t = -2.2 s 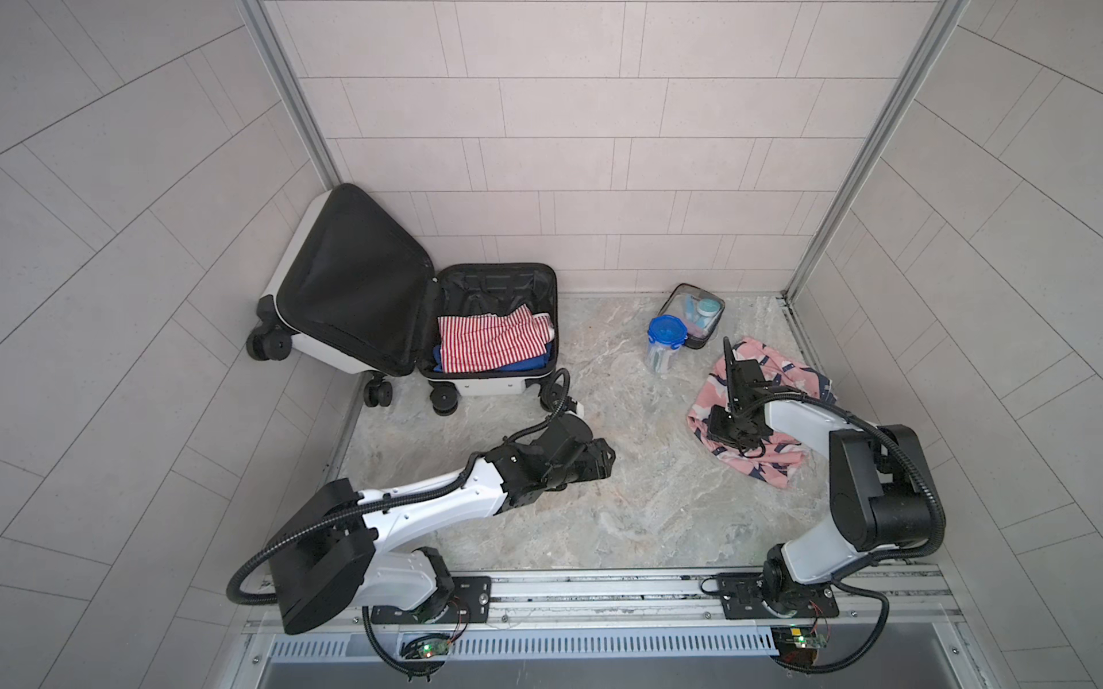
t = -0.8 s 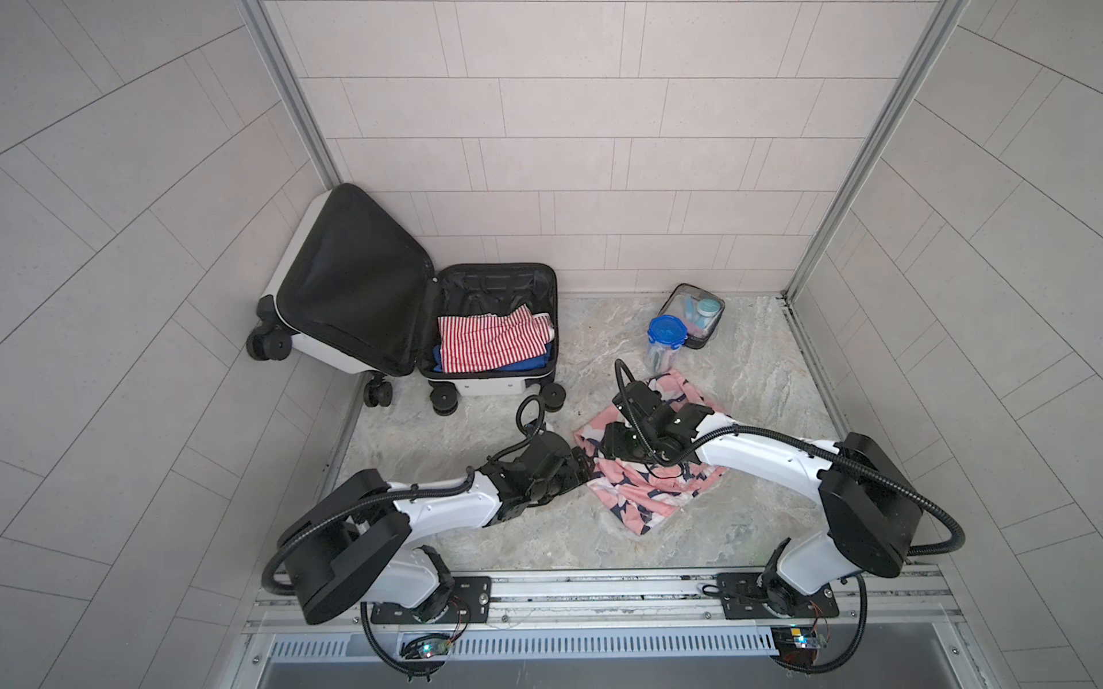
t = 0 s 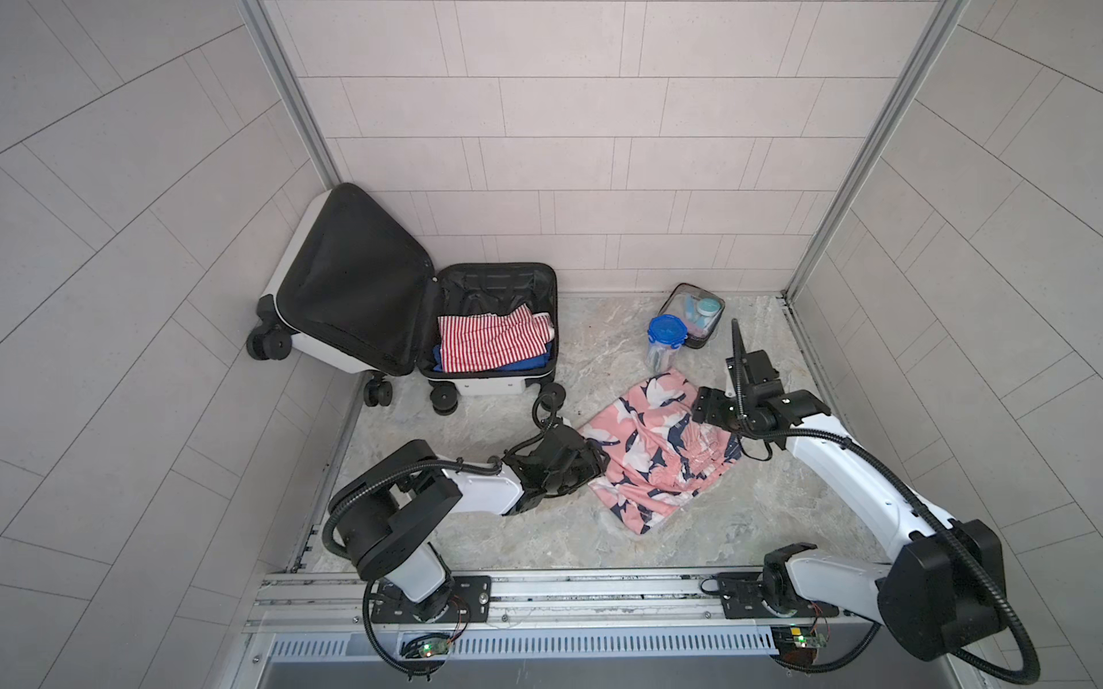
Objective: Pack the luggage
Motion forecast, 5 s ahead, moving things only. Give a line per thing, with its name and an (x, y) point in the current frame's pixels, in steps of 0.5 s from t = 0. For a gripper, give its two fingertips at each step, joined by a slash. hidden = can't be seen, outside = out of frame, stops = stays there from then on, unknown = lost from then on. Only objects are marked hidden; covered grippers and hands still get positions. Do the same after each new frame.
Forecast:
pink patterned garment: (660, 451) (663, 451) (660, 450) (641, 459) (619, 469) (612, 474) (613, 474) (615, 472) (612, 470) (604, 451) (585, 423)
left gripper: (600, 448)/(603, 467) (597, 450)/(601, 468) (594, 448)/(597, 464) (580, 447)/(581, 460) (561, 448)/(561, 461) (553, 456)/(553, 471) (555, 466)/(555, 482) (569, 459)/(566, 471) (562, 460)/(562, 469) (557, 442)/(557, 450) (542, 412)/(542, 421)
right gripper: (696, 398)/(695, 417) (724, 400)/(720, 416) (719, 410)/(716, 423) (710, 445)/(708, 454) (691, 467)/(690, 477) (681, 455)/(678, 473) (673, 440)/(668, 457) (662, 439)/(657, 453) (660, 451)/(657, 459) (647, 429)/(644, 438) (626, 400)/(623, 409)

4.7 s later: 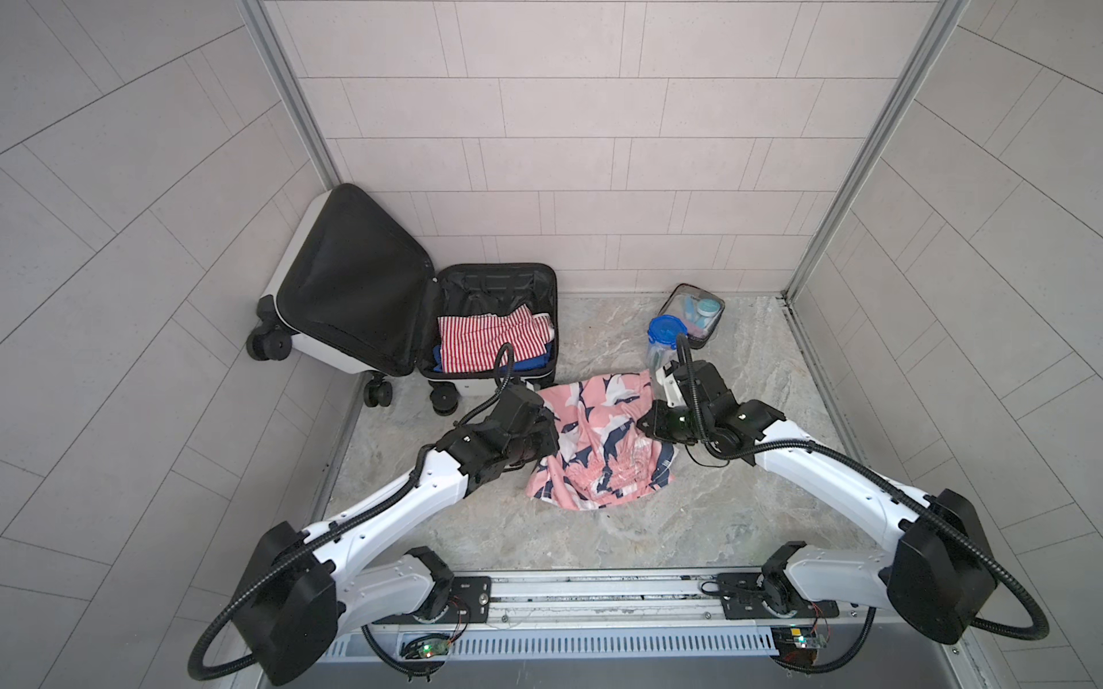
pink patterned garment: (600, 441) (572, 407) (527, 357) (496, 332) stops
left gripper: (555, 432)/(555, 441) (531, 394)/(531, 403) (500, 341)/(500, 350) (476, 308)/(476, 317) (469, 298)/(471, 307) (466, 304)/(468, 312) (464, 309)/(466, 320) (458, 309)/(460, 325) (457, 307)/(459, 324) (459, 300)/(463, 317) (477, 313)/(480, 331)
right gripper: (641, 419)/(638, 427) (614, 384)/(610, 393) (569, 336)/(567, 344) (526, 310)/(524, 319) (519, 309)/(517, 317) (519, 310)/(517, 318) (523, 307)/(521, 319) (531, 302)/(530, 319) (550, 292)/(551, 312) (573, 294)/(573, 315) (631, 308)/(630, 330)

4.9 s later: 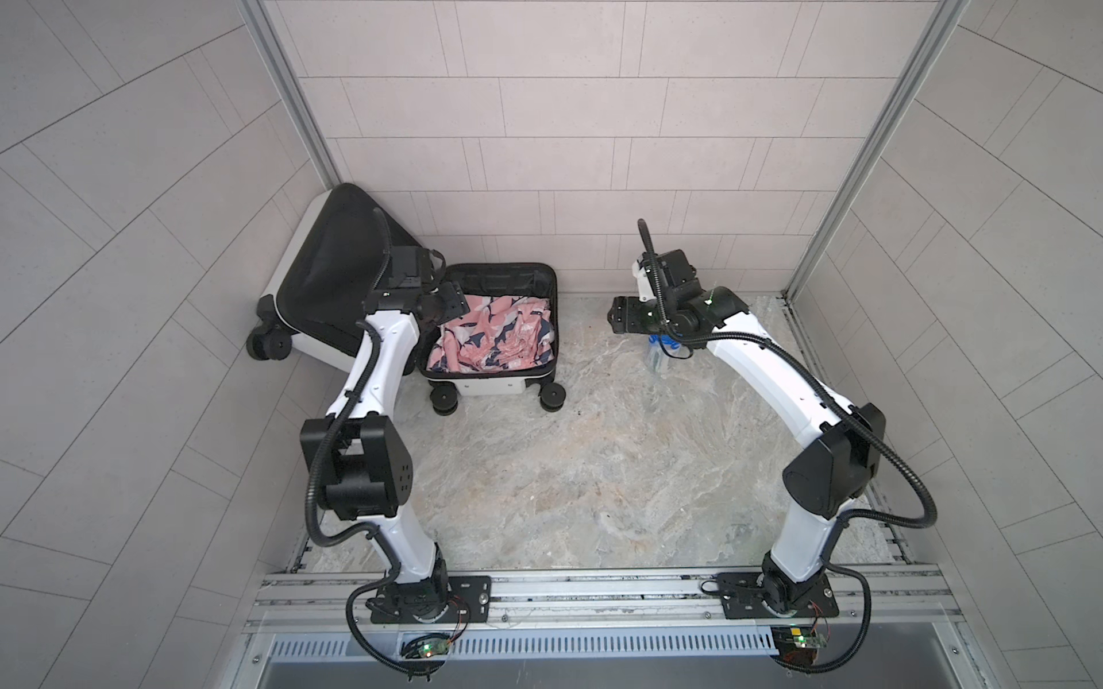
clear toiletry pouch with black trim: hidden (691, 315) (691, 315) (691, 315) (691, 315) (700, 320) (737, 354) (736, 402) (701, 436) (685, 440) (671, 432)
left gripper: (464, 295)/(467, 312) (529, 386)/(530, 407) (555, 420)/(555, 443) (564, 430)/(565, 454) (565, 425)/(565, 449) (561, 422)/(561, 448) (558, 422)/(558, 448) (558, 423)/(558, 449) (564, 425)/(564, 451) stops
right gripper: (612, 305)/(612, 327) (708, 318)/(702, 340) (727, 319)/(720, 338) (717, 316)/(712, 332) (709, 318)/(705, 330) (719, 327)/(716, 336) (755, 363)/(752, 372) (758, 415)/(754, 424) (731, 457)/(727, 467) (691, 462)/(687, 474) (637, 430)/(638, 448)

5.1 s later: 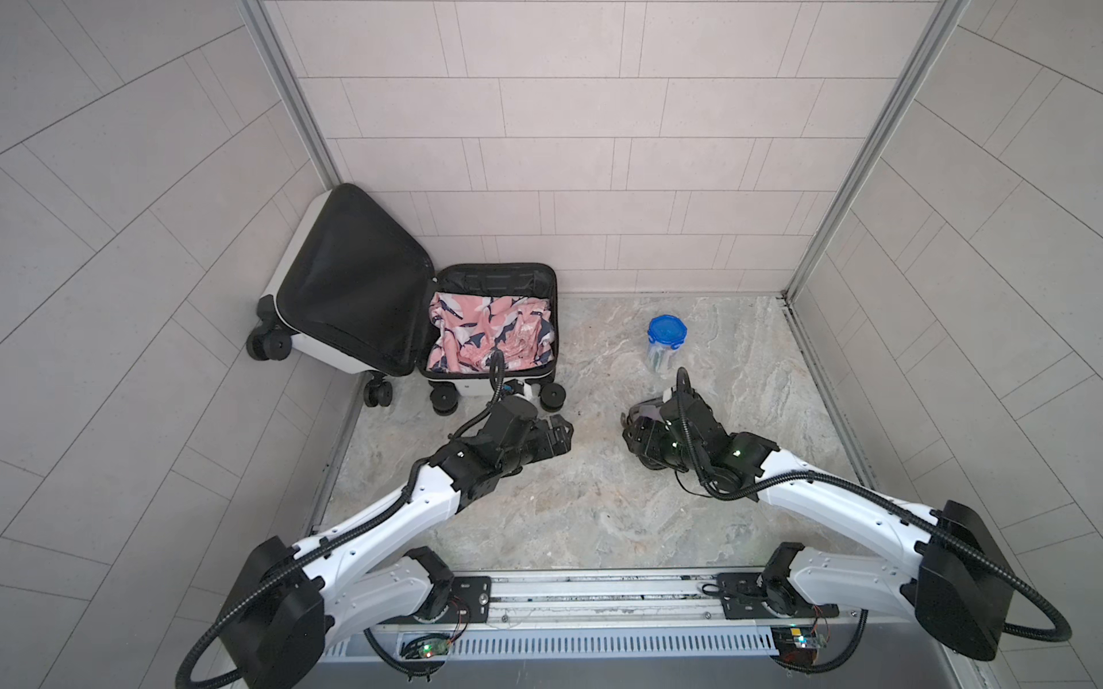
clear toiletry pouch with black trim: (669, 431) (672, 429) (672, 429) (672, 429) (643, 427) (643, 427) (643, 427) (636, 424) (589, 374) (533, 327) (503, 317)
left gripper: (569, 422)/(569, 446) (582, 424)/(582, 446) (610, 425)/(612, 446) (631, 420)/(632, 439) (619, 429)/(620, 446) (615, 415)/(615, 431) (617, 419)/(617, 432) (608, 417)/(608, 428) (562, 372)/(562, 382) (505, 329)/(505, 340) (476, 318)/(476, 329)
right gripper: (626, 422)/(627, 441) (707, 396)/(700, 415) (719, 398)/(712, 417) (701, 401)/(693, 415) (664, 425)/(660, 436) (672, 422)/(669, 432) (672, 424)/(669, 434) (672, 417)/(670, 427) (630, 370)/(628, 379) (575, 320)/(573, 330) (545, 308)/(544, 318)

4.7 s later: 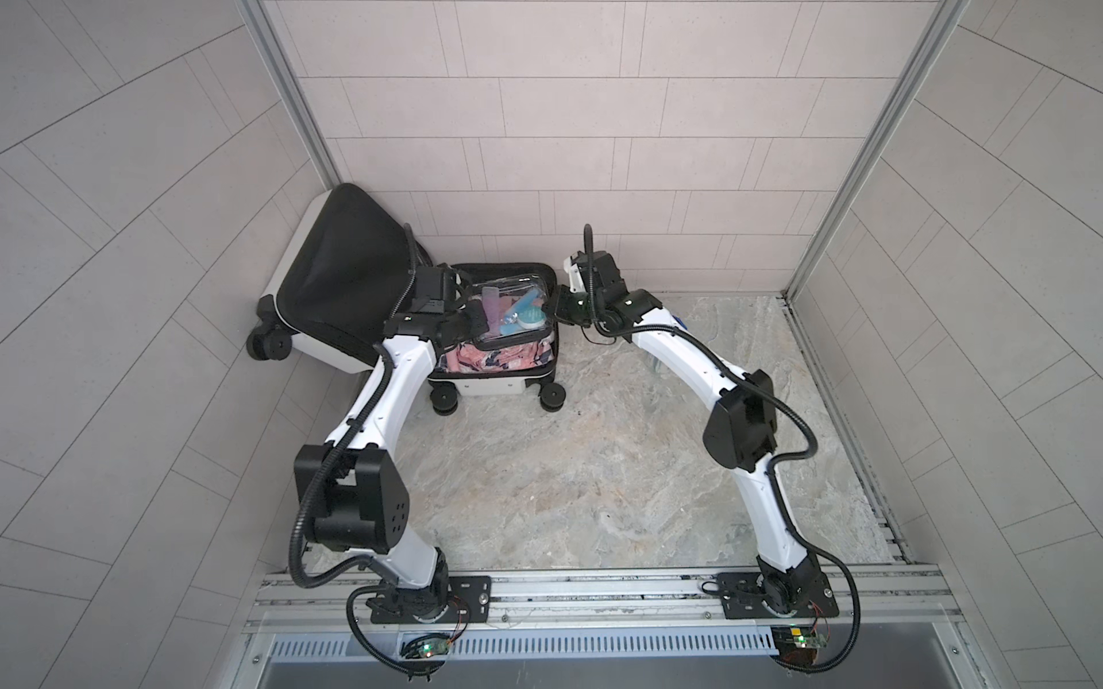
clear toiletry pouch with black trim: (510, 312) (499, 320) (487, 329) (476, 338) stops
left gripper: (483, 315)/(483, 326) (472, 320)/(472, 331) (461, 324)/(461, 336) (450, 329)/(450, 341) (449, 346)/(449, 361) (447, 363)/(449, 380) (435, 373)/(438, 392) (478, 386)/(483, 407) (560, 410)/(563, 432) (588, 410)/(589, 433) (591, 403)/(591, 427)
right gripper: (553, 301)/(551, 312) (539, 312)/(538, 322) (526, 322)/(525, 332) (512, 332)/(512, 343) (530, 334)/(531, 349) (549, 336)/(550, 355) (561, 341)/(563, 363) (589, 336)/(594, 360) (636, 328)/(642, 353) stops

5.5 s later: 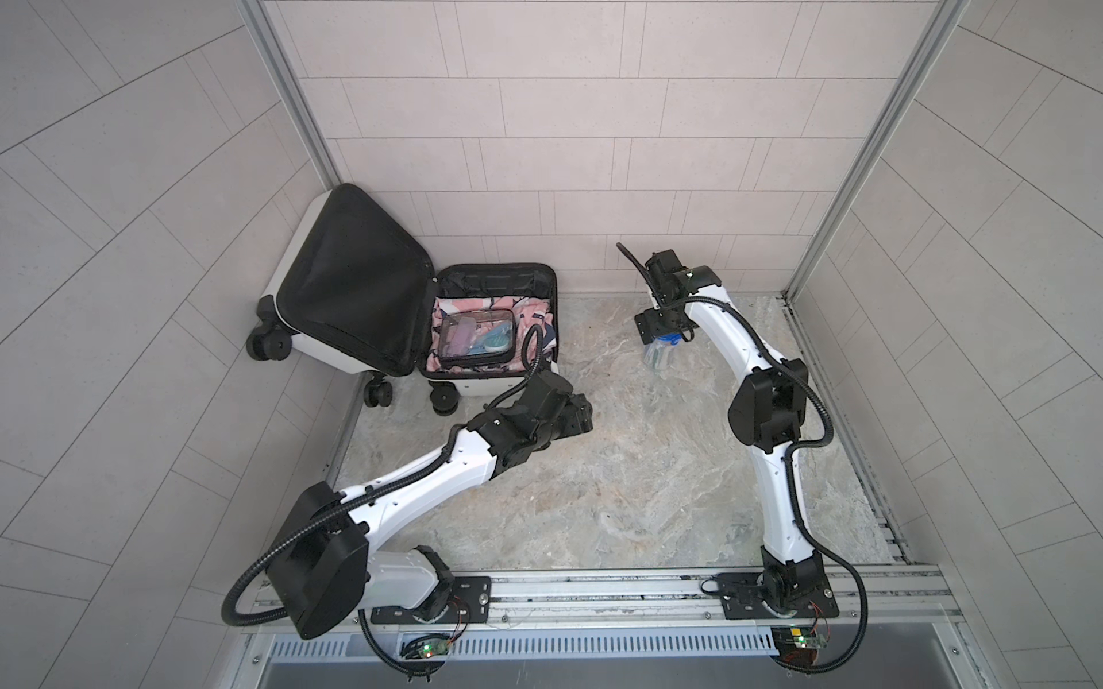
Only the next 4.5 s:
clear jar with blue lid: (664, 341) (662, 340) (657, 343) (648, 348) (639, 353) (624, 363) (620, 374) stops
left gripper: (588, 403)/(588, 427) (584, 401)/(584, 426) (579, 389)/(586, 417) (573, 371)/(593, 402) (567, 353)/(600, 388) (601, 365)/(615, 403) (612, 367)/(624, 403) (608, 369)/(622, 404) stops
right gripper: (636, 319)/(646, 343) (636, 324)/(646, 346) (633, 329)/(643, 352) (629, 334)/(639, 359) (624, 339)/(634, 365) (620, 348)/(632, 376) (619, 358)/(631, 386) stops

